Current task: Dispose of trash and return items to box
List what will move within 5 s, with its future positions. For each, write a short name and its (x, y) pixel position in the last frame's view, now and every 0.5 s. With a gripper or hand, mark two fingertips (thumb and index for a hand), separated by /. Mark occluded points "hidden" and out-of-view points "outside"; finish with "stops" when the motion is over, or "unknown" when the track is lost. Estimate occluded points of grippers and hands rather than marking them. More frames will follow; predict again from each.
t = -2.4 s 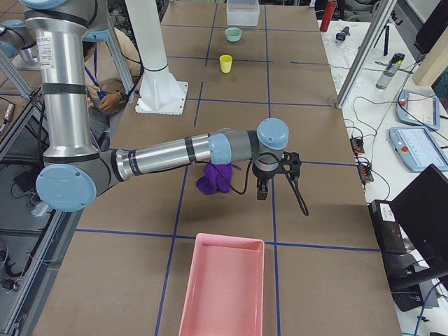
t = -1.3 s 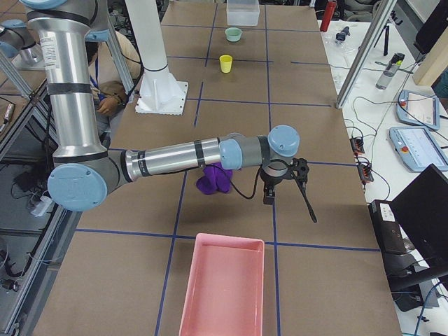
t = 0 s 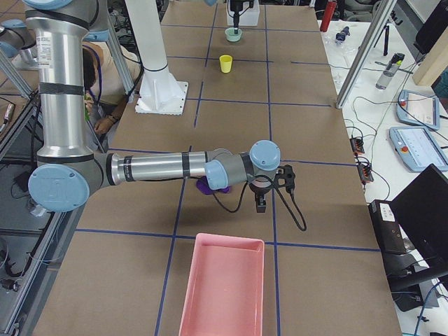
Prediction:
yellow cup: (225, 64) (225, 64) (226, 62) (229, 49) (231, 36) (235, 23) (242, 11) (247, 2) (243, 7) (240, 11) (239, 12)
hand on the left: (91, 100)/(90, 106) (92, 95)/(91, 100) (92, 89)/(92, 94) (92, 82)/(92, 87) (91, 75)/(93, 79) (91, 70)/(93, 73) (91, 72)/(94, 76) (91, 74)/(94, 78) outside outside outside
hand on the right: (97, 124)/(95, 132) (98, 112)/(97, 118) (100, 100)/(98, 106) (101, 95)/(99, 100) (102, 89)/(99, 94) (103, 83)/(100, 88) (102, 79)/(98, 83) (101, 76)/(98, 81) (102, 80)/(99, 84) (103, 83)/(101, 88) (105, 85)/(103, 90)
robot's left gripper: (238, 30)/(237, 33) (225, 48)/(226, 54) (225, 57)/(227, 64) (224, 62)/(225, 67) (224, 57)/(224, 57) (233, 25)/(233, 25) (242, 3)/(242, 4) outside (241, 8)/(241, 8) (238, 13)/(238, 13) (241, 10)/(239, 11)

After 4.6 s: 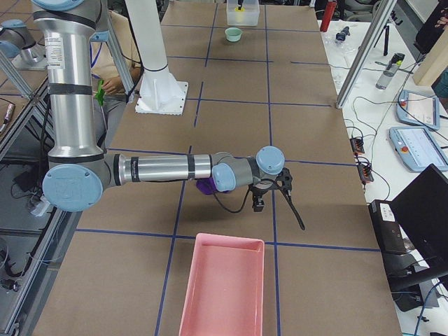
purple cloth: (216, 177) (216, 177) (216, 177) (216, 177) (216, 177) (222, 185) (237, 206) (246, 228) (241, 257) (236, 285) (235, 290)
robot's left gripper: (238, 13)/(238, 13) (242, 7)/(241, 9) outside outside outside/(244, 0) outside/(244, 2) outside/(243, 2) (244, 0)/(242, 3) (242, 14)/(239, 16) (237, 25)/(235, 29) (232, 35)/(231, 41)
robot's right gripper: (252, 186)/(254, 207) (253, 179)/(255, 200) (241, 149)/(240, 167) (219, 147)/(221, 163) (209, 157)/(213, 170) (210, 167)/(211, 170) (228, 179)/(228, 179) (248, 224)/(249, 225) (241, 281)/(241, 282) (247, 265)/(250, 280) (262, 222)/(268, 248)

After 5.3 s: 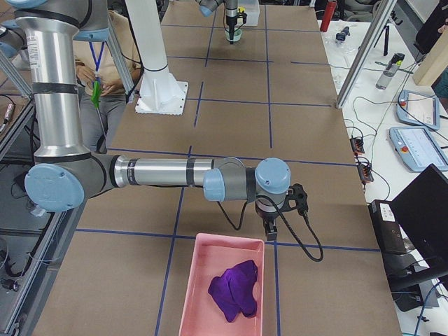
mint green bowl: (233, 34) (232, 35) (236, 25) (241, 15) (244, 6) stops
robot's left gripper: (231, 40)/(230, 46) (230, 44)/(230, 48) (231, 45)/(231, 45) (235, 33)/(235, 33) (241, 14)/(241, 15) (245, 3)/(245, 4) (242, 3)/(242, 4) (241, 6)/(241, 7) (241, 7)/(239, 10) outside/(244, 4) outside/(240, 0)
robot's right gripper: (264, 211)/(269, 236) (263, 205)/(267, 230) (263, 204)/(267, 229) (262, 204)/(266, 229) (260, 206)/(264, 231) (259, 205)/(263, 230) (258, 206)/(262, 231) (255, 209)/(258, 234) (255, 207)/(259, 232) (256, 198)/(261, 223) (259, 191)/(264, 215)

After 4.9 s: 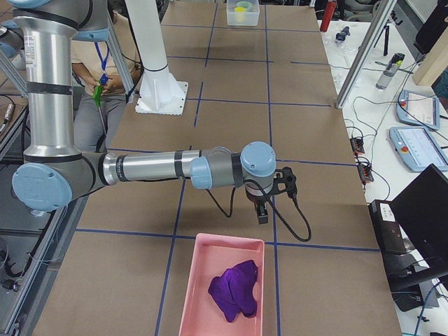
hand on the left: (96, 82)/(95, 88) (95, 84)/(94, 91) (94, 87)/(93, 93) (93, 90)/(91, 96) (81, 88)/(79, 93) (81, 89)/(78, 94) outside outside outside outside (76, 89)/(74, 94)
hand on the right: (106, 81)/(102, 88) (104, 82)/(101, 90) (102, 83)/(100, 91) (100, 84)/(98, 93) (83, 96)/(79, 101) (83, 100)/(78, 104) (81, 101)/(77, 105) (80, 101)/(76, 105) (78, 101)/(74, 105) (76, 101)/(73, 105) (75, 100)/(71, 104)
robot's right gripper: (258, 191)/(263, 215) (257, 192)/(261, 216) (252, 180)/(256, 203) (248, 181)/(252, 204) (246, 188)/(251, 210) (245, 189)/(249, 212) (245, 188)/(249, 210) (246, 186)/(250, 209) (240, 186)/(243, 209) (237, 187)/(241, 210) (233, 191)/(237, 214)

